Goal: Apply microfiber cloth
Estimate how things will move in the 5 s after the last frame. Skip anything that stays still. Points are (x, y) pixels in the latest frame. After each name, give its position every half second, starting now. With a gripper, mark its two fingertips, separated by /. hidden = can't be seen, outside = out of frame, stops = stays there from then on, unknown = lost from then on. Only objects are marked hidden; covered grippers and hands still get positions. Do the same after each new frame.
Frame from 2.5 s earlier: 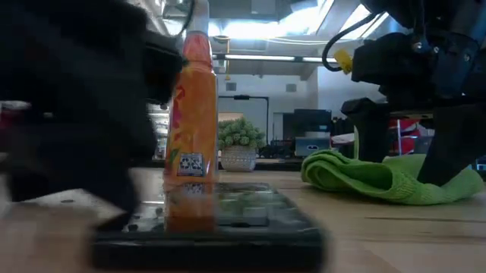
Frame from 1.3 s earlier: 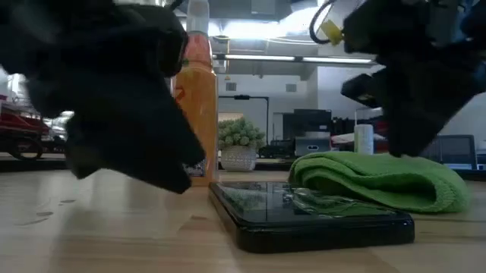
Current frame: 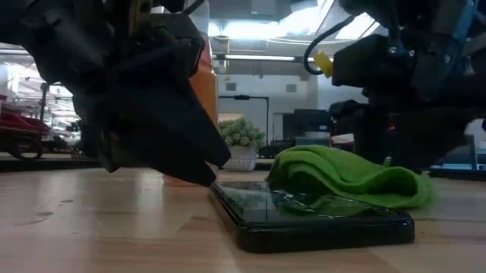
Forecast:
black smartphone: (305, 215) (309, 212) (312, 209) (321, 206) (356, 202) (363, 201) (361, 201) (355, 200) (348, 199) (342, 197) (332, 196)
green microfiber cloth: (349, 178) (362, 173) (374, 167) (375, 158) (331, 137) (320, 113) (332, 108) (332, 121) (327, 138) (322, 155) (320, 155)
left gripper: (212, 184)/(227, 161) (228, 187)/(244, 165) (245, 190)/(261, 169) (263, 193)/(283, 173) (289, 199)/(323, 174) (309, 132)/(335, 88) (327, 178)/(358, 146) (328, 193)/(359, 168) (325, 193)/(355, 169) (322, 193)/(350, 171) (320, 194)/(348, 172)
right gripper: (369, 165)/(407, 173) (377, 154)/(411, 162) (385, 142)/(416, 151) (386, 133)/(412, 142) (360, 133)/(379, 137) (334, 94)/(345, 100) (345, 93)/(358, 98) (345, 112)/(359, 118) (340, 134)/(354, 140) (334, 155)/(349, 162) (336, 156)/(350, 162)

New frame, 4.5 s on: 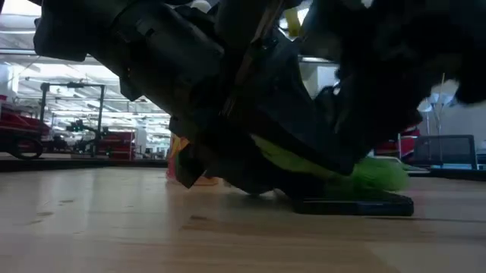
black smartphone: (342, 197) (332, 196) (322, 196) (314, 195) (314, 195) (311, 195) (308, 194) (308, 194) (294, 194) (284, 193) (274, 194)
green microfiber cloth: (322, 155) (320, 155) (319, 154) (302, 155) (318, 139) (307, 142) (260, 153) (299, 147) (291, 149) (295, 140) (300, 140)
right gripper: (334, 155)/(349, 162) (336, 156)/(350, 162) (338, 157)/(351, 163) (328, 154)/(342, 159) (330, 129)/(344, 133) (328, 134)/(342, 138) (296, 150)/(311, 156) (321, 144)/(336, 149) (320, 145)/(335, 150) (323, 134)/(337, 138) (331, 133)/(344, 137)

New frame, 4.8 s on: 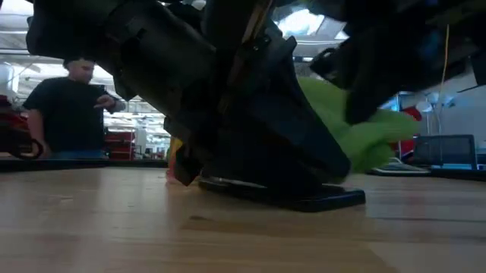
black smartphone: (284, 193) (260, 195) (266, 196) (266, 196) (266, 193) (260, 189) (260, 187) (269, 187) (279, 188) (290, 188) (293, 188)
green microfiber cloth: (328, 129) (258, 155) (213, 148) (270, 133) (304, 150) (352, 140) (351, 142) (326, 155) (316, 156) (307, 158) (297, 141)
left gripper: (319, 190)/(346, 174) (317, 194)/(345, 174) (323, 190)/(351, 174) (232, 157)/(252, 142) (198, 171)/(225, 160) (215, 145)/(248, 137) (234, 160)/(257, 150) (251, 189)/(271, 178) (272, 188)/(294, 177) (292, 187)/(318, 176) (297, 186)/(323, 176)
right gripper: (346, 120)/(358, 124) (308, 152)/(323, 157) (254, 148)/(270, 153) (321, 129)/(333, 133) (362, 137)/(380, 143) (420, 118)/(443, 126) (421, 124)/(443, 132) (384, 144)/(403, 152) (355, 149)/(372, 156) (326, 154)/(340, 161) (308, 129)/(320, 134)

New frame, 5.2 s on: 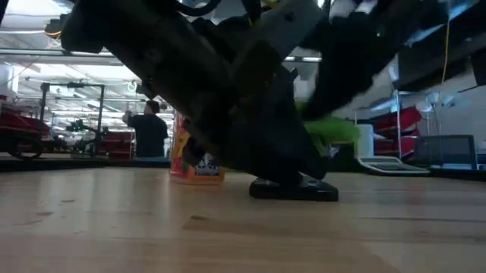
black smartphone: (294, 188) (295, 188) (297, 188) (296, 188) (298, 188) (298, 188) (298, 188) (297, 188) (285, 187) (282, 189) (282, 189)
green microfiber cloth: (292, 133) (247, 158) (253, 150) (242, 152) (261, 151) (258, 150) (269, 157) (287, 158) (275, 159) (298, 141) (266, 145)
left gripper: (297, 186)/(323, 177) (299, 187)/(325, 177) (303, 186)/(328, 177) (303, 186)/(328, 177) (306, 186)/(330, 177) (307, 187)/(332, 178) (307, 186)/(331, 178) (307, 187)/(332, 179) (307, 186)/(331, 178) (309, 185)/(334, 179) (312, 185)/(337, 180)
right gripper: (302, 116)/(313, 121) (289, 158)/(302, 163) (289, 136)/(302, 142) (281, 147)/(294, 152) (280, 143)/(294, 148) (293, 149)/(307, 155) (284, 159)/(297, 164) (305, 158)/(320, 163) (294, 159)/(307, 164) (312, 132)/(325, 137) (293, 139)/(306, 144)

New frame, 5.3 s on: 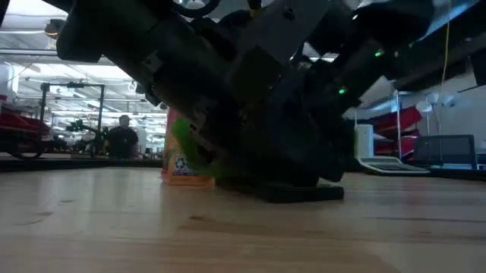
black smartphone: (281, 189) (287, 191) (287, 192) (287, 191) (292, 192) (306, 194) (343, 202) (364, 208) (368, 206) (363, 206) (363, 206)
green microfiber cloth: (237, 152) (289, 127) (334, 155) (333, 136) (336, 108) (358, 138) (375, 154) (414, 64) (467, 144) (371, 142) (359, 123)
left gripper: (314, 186)/(339, 180) (317, 89)/(334, 47) (246, 202)/(269, 194) (303, 181)/(322, 165) (241, 152)/(261, 145) (226, 170)/(243, 169) (235, 179)/(255, 172) (259, 162)/(282, 154) (249, 197)/(270, 191) (273, 198)/(305, 194) (272, 178)/(310, 181)
right gripper: (273, 150)/(287, 155) (319, 121)/(331, 125) (373, 160)/(385, 166) (365, 136)/(377, 142) (378, 103)/(390, 109) (413, 136)/(427, 142) (425, 147)/(441, 152) (467, 49)/(484, 57) outside (409, 133)/(424, 139) (407, 114)/(425, 121)

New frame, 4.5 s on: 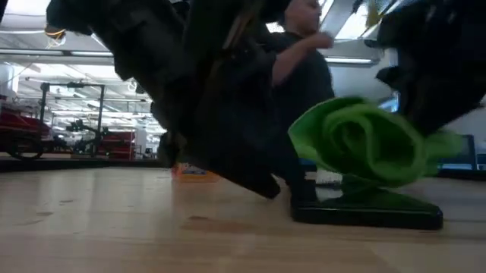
black smartphone: (363, 206) (363, 206) (359, 205) (353, 203) (312, 201) (292, 201) (303, 201) (333, 202) (363, 203) stops
green microfiber cloth: (371, 142) (359, 123) (355, 122) (357, 131) (350, 124) (391, 134) (398, 137) (378, 93) (358, 49) (416, 104) (439, 149)
left gripper: (273, 198)/(305, 194) (272, 178)/(310, 181) (277, 172)/(313, 177) (287, 175)/(317, 178) (292, 177)/(319, 179) (294, 170)/(318, 167) (289, 132)/(310, 122) (283, 129)/(304, 117) (276, 127)/(297, 112) (286, 164)/(304, 159) (286, 182)/(308, 177)
right gripper: (409, 133)/(424, 139) (407, 114)/(425, 121) (407, 112)/(426, 120) (409, 123)/(428, 130) (425, 126)/(447, 134) (451, 128)/(471, 135) (444, 122)/(463, 130) (423, 86)/(442, 93) (402, 49)/(421, 57) (459, 76)/(480, 83) outside

